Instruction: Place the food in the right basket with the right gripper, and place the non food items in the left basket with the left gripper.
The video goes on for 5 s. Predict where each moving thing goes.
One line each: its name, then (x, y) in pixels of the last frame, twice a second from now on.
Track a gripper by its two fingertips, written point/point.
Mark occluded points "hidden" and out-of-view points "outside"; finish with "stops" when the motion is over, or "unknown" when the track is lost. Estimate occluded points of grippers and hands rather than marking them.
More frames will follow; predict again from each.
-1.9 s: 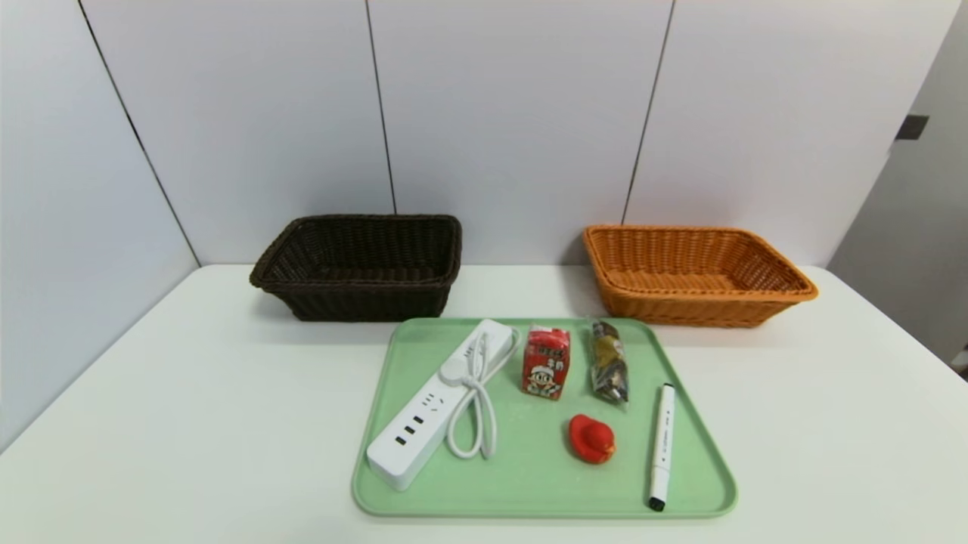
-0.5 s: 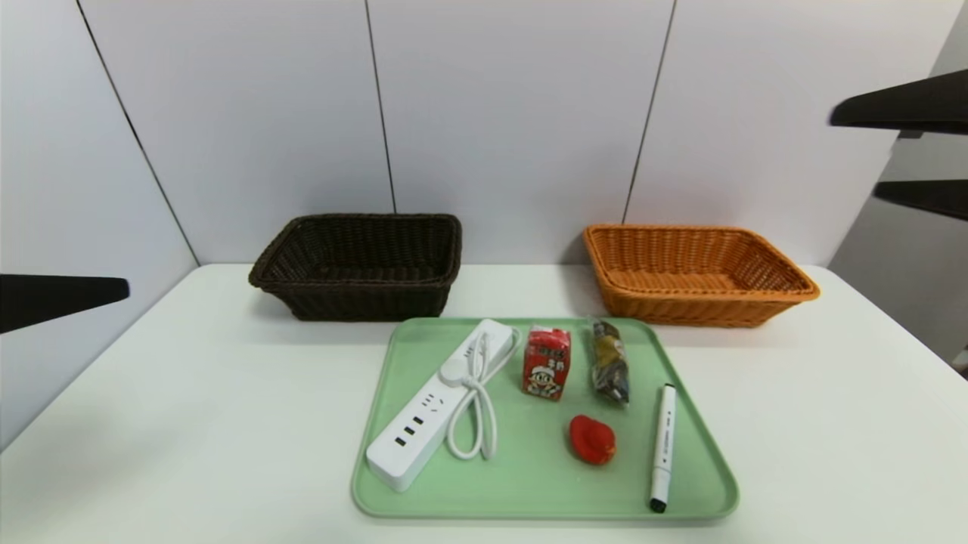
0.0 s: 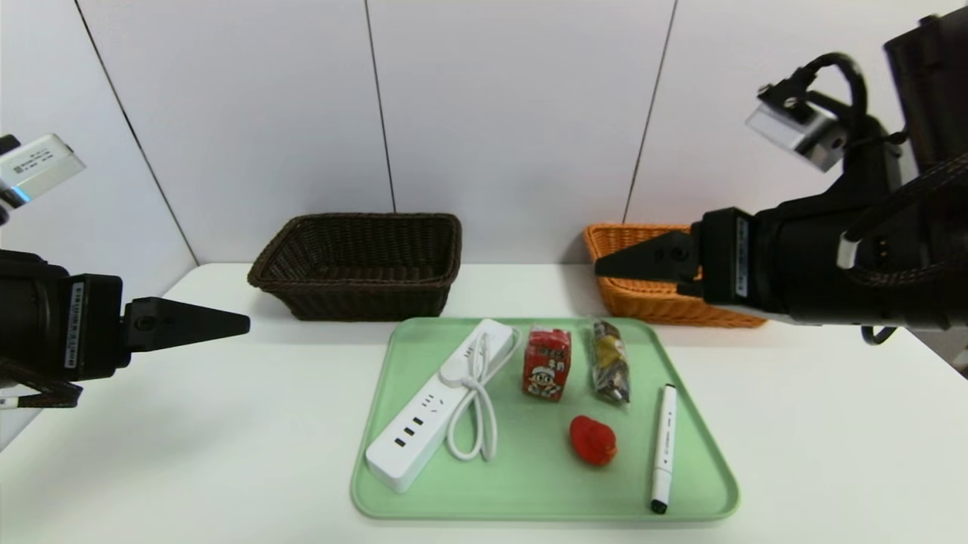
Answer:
robot's left gripper: (149, 330)/(237, 321) (187, 329)/(271, 326) (192, 322)/(271, 321) (177, 332)/(256, 333) (166, 340)/(245, 343) (169, 340)/(244, 345) (179, 338)/(254, 344) (195, 339)/(269, 345) (201, 343)/(275, 348) (206, 347)/(281, 352) (208, 348)/(283, 353)
robot's right gripper: (608, 269)/(689, 286) (564, 358)/(649, 355) (547, 365)/(614, 349) (590, 362)/(641, 330) (589, 364)/(636, 319) (570, 371)/(616, 324) (547, 371)/(592, 327) (531, 366)/(574, 325) (521, 368)/(563, 329) (520, 366)/(555, 335) (535, 354)/(542, 347)

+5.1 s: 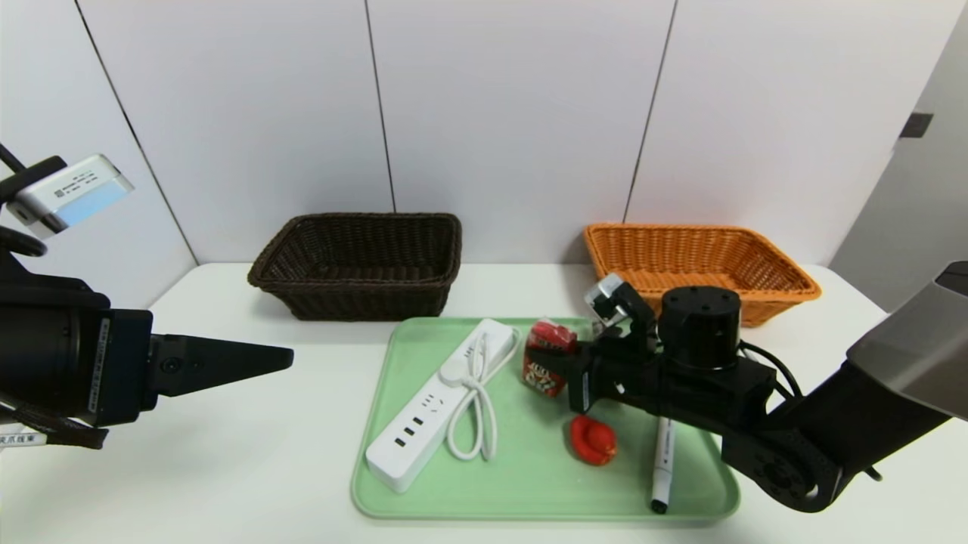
red milk carton: (549, 358) (560, 306) (648, 173) (697, 186) (683, 219) (675, 235) (669, 248) (664, 258) stops
robot's left gripper: (208, 349)/(283, 354) (210, 355)/(285, 361) (218, 358)/(293, 365) (227, 360)/(301, 369) (235, 361)/(309, 371) (240, 362)/(314, 372) (240, 370)/(314, 381) (240, 371)/(315, 382) (240, 371)/(315, 383) (240, 378)/(315, 390) (231, 389)/(305, 404)
robot's right gripper: (535, 354)/(542, 348) (544, 309)/(553, 305) (633, 155)/(643, 156) (695, 175)/(705, 177) (679, 213)/(688, 214) (669, 231)/(678, 233) (664, 239)/(673, 240) (653, 236)/(683, 239) (663, 195)/(711, 200) (658, 220)/(727, 228) (619, 280)/(703, 308)

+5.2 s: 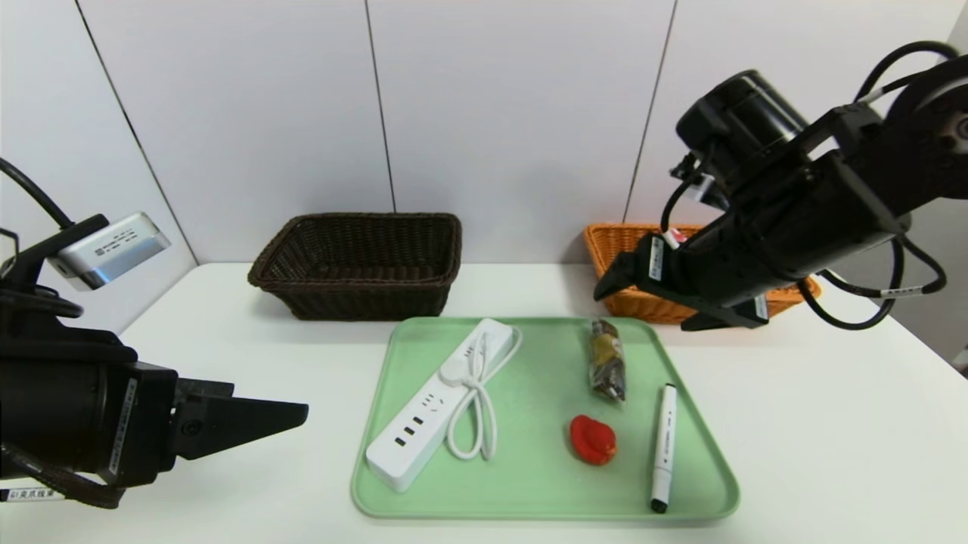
clear-wrapped snack packet: (608, 363) (608, 363) (608, 363) (608, 363) (599, 346) (628, 248) (686, 163) (743, 198) (726, 243) (707, 268) (709, 272)
robot's left gripper: (225, 393)/(299, 409) (217, 395)/(290, 413) (207, 402)/(279, 422) (205, 406)/(277, 427) (204, 412)/(276, 435) (198, 419)/(270, 443) (193, 422)/(264, 447) (184, 431)/(254, 460) (177, 438)/(246, 469) (178, 436)/(247, 467) (187, 408)/(257, 431)
robot's right gripper: (605, 296)/(689, 323) (585, 338)/(665, 360) (573, 353)/(646, 369) (586, 362)/(630, 371) (597, 356)/(600, 357) (576, 286)/(580, 287) (692, 149)/(696, 150) (751, 205)/(754, 206) (733, 238)/(736, 239) (718, 251)/(736, 256) (710, 221)/(757, 235)

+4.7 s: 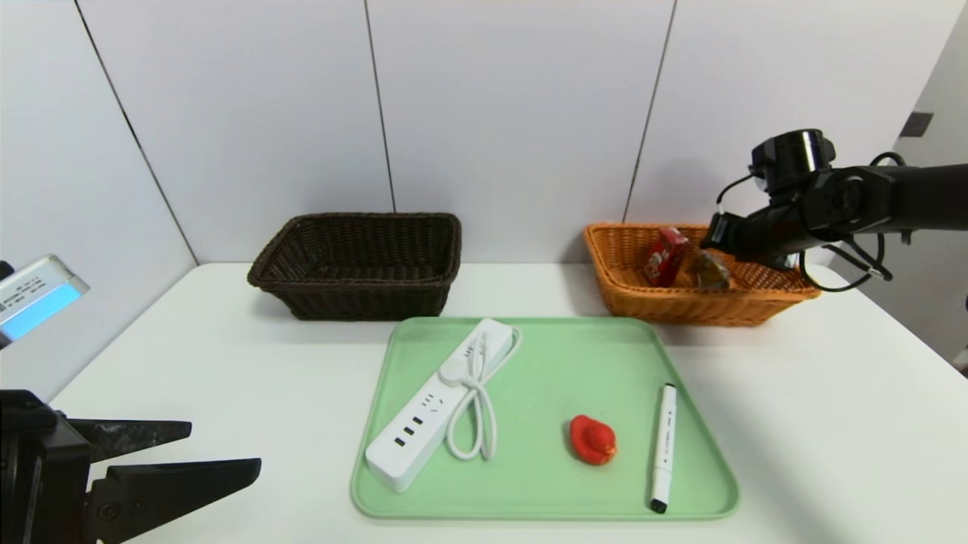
white marker pen: (662, 447) (662, 447) (662, 447) (662, 447) (662, 447) (662, 447) (662, 447) (662, 447) (662, 438) (661, 415) (598, 318)
robot's left gripper: (179, 435)/(248, 466) (196, 384)/(266, 398) (237, 333)/(306, 343) (281, 342)/(360, 355) (297, 353)/(379, 371) (288, 363)/(369, 382) (281, 366)/(363, 386) (281, 365)/(363, 385) (281, 365)/(363, 383) (275, 367)/(358, 381) (275, 371)/(357, 385)
robot's right gripper: (712, 248)/(742, 257) (715, 192)/(769, 206) (724, 186)/(800, 220) (697, 300)/(795, 354) (653, 382)/(756, 429) (624, 406)/(719, 448) (615, 417)/(705, 456) (626, 426)/(685, 452) (652, 438)/(658, 441) (667, 416)/(674, 420) (645, 263)/(651, 267)

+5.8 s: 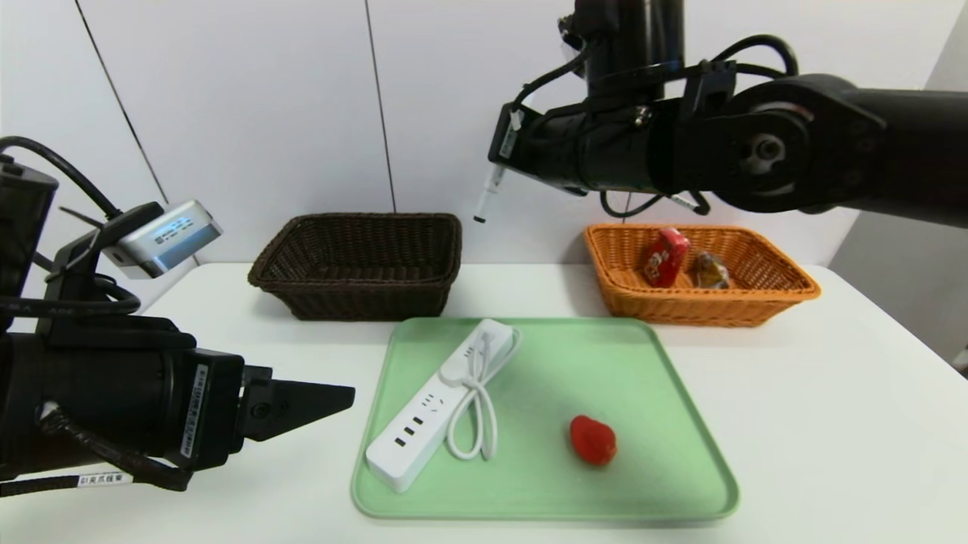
white marker pen: (498, 163) (438, 183) (427, 191) (428, 203) (432, 217) (431, 253) (435, 264) (436, 267) (436, 267) (436, 267) hidden
robot's left gripper: (265, 376)/(347, 392) (262, 380)/(344, 396) (256, 388)/(338, 407) (253, 391)/(334, 411) (251, 393)/(332, 414) (247, 394)/(328, 416) (252, 397)/(331, 415) (302, 382)/(383, 392) (368, 387)/(460, 389) (444, 377)/(544, 370) (469, 398)/(568, 398)
robot's right gripper: (506, 154)/(512, 156) (432, 177)/(438, 179) (425, 184)/(430, 185) (434, 195)/(439, 196) (434, 206)/(439, 206) (416, 200)/(454, 200) (417, 183)/(476, 191) (480, 198)/(556, 235) (610, 256)/(697, 303) (707, 282)/(803, 344) (753, 315)/(862, 360)

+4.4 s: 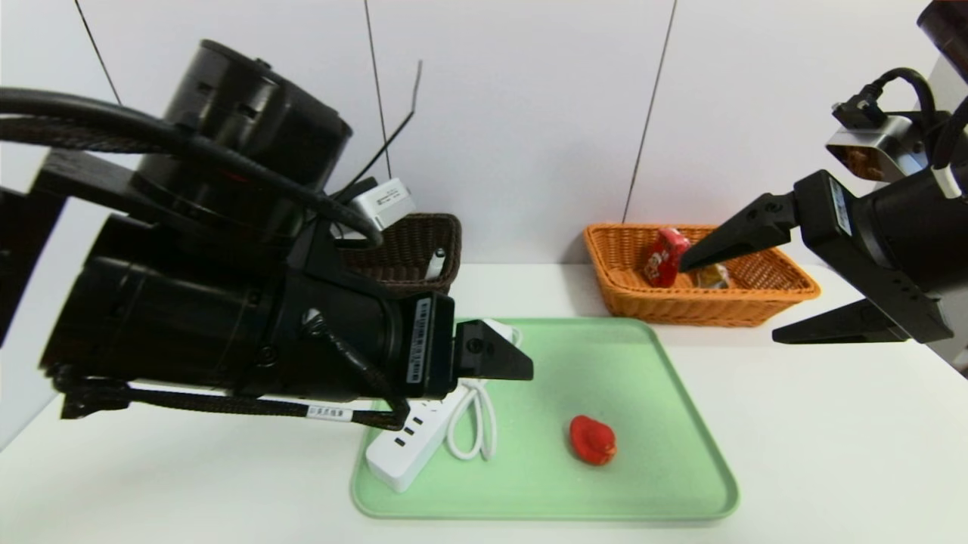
robot's left gripper: (431, 375)/(529, 368) (468, 393)/(567, 391) (473, 407)/(574, 410) (491, 403)/(588, 401) (495, 416)/(587, 414) (488, 423)/(579, 414) (477, 426)/(566, 423) stops
robot's right gripper: (696, 272)/(789, 335) (745, 305)/(851, 353) (825, 358)/(944, 377) (882, 345)/outside (874, 301)/outside (839, 286)/(930, 323) (784, 285)/(855, 325) (778, 277)/(845, 319) (768, 270)/(824, 317) (765, 261)/(817, 308) (766, 262)/(818, 308)

